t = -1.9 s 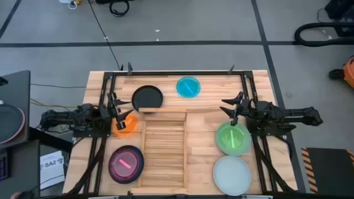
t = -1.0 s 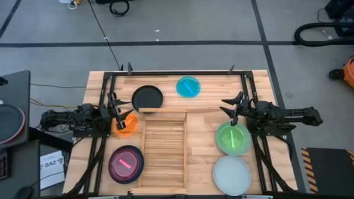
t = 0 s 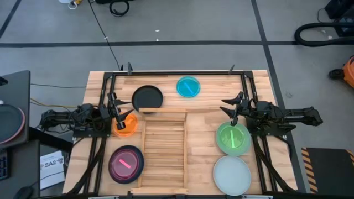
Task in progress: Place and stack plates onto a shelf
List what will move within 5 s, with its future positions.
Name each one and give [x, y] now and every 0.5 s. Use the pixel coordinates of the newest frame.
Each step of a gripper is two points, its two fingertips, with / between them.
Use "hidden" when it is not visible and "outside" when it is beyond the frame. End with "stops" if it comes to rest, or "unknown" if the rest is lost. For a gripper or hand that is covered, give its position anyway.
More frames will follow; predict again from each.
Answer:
robot's right gripper: [220, 106]/[222, 100] [221, 104]/[222, 99] [225, 97]/[226, 93] [220, 91]/[221, 88] [214, 83]/[218, 82] [212, 84]/[216, 84] [201, 80]/[206, 80] [195, 82]/[200, 82] [196, 82]/[201, 83] stops

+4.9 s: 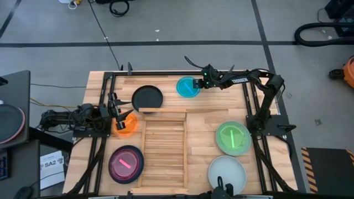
translucent blue plate: [188, 87] [187, 87] [187, 86] [187, 84] [188, 75] [188, 69] [185, 76] [182, 96] [180, 119] [175, 141] [170, 158]
robot's right gripper: [198, 84]/[200, 84] [199, 84]/[199, 84] [198, 84]/[198, 84] [198, 79]/[198, 79] [201, 70]/[201, 70] [202, 64]/[202, 64] [199, 70]/[199, 70] [193, 86]/[193, 86] [190, 107]/[190, 107] [187, 126]/[187, 126] [179, 146]/[179, 146]

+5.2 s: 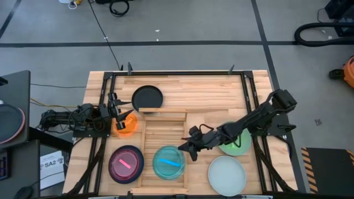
translucent blue plate: [169, 163] [168, 169] stops
robot's right gripper: [178, 148]/[178, 148] [177, 154]/[177, 154] [176, 156]/[176, 156] [176, 156]/[176, 156] [177, 155]/[177, 155] [177, 155]/[177, 155] [177, 156]/[177, 155] [176, 156]/[178, 153] [176, 157]/[178, 153] [181, 153]/[182, 149] [197, 132]/[198, 127]

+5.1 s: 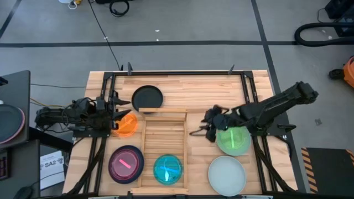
robot's left gripper: [132, 103]/[132, 111] [138, 124]/[135, 131] [134, 143]/[131, 149] [133, 151]/[130, 157] [134, 150]/[131, 157] [133, 150]/[131, 156] [133, 150]/[131, 156] [133, 151]/[132, 155] [133, 152]/[132, 153] stops
robot's right gripper: [200, 126]/[202, 121] [208, 106]/[210, 101] stops

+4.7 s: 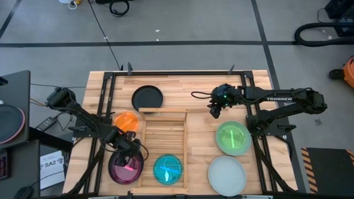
translucent pink plate: [126, 167] [129, 163] [133, 159] [136, 155] [157, 152] [165, 158] [167, 164] [167, 167] [167, 169] stops
robot's left gripper: [132, 154]/[132, 154] [129, 152]/[129, 152] [130, 148]/[130, 148] [139, 140]/[139, 140] [155, 137]/[155, 137] [162, 143]/[162, 143] [165, 150]/[165, 150] [165, 151]/[165, 151] [163, 155]/[163, 155] [163, 155]/[163, 156] [163, 152]/[164, 157]

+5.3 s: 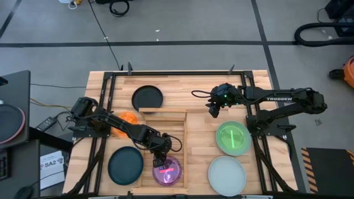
robot's left gripper: [163, 151]/[164, 158] [164, 149]/[166, 157] [177, 140]/[177, 147] [168, 98]/[170, 106] [149, 66]/[152, 72] [132, 68]/[136, 72] [130, 84]/[134, 87] [131, 89]/[136, 91] [131, 92]/[137, 94] [132, 94]/[136, 95] [133, 94]/[135, 95]

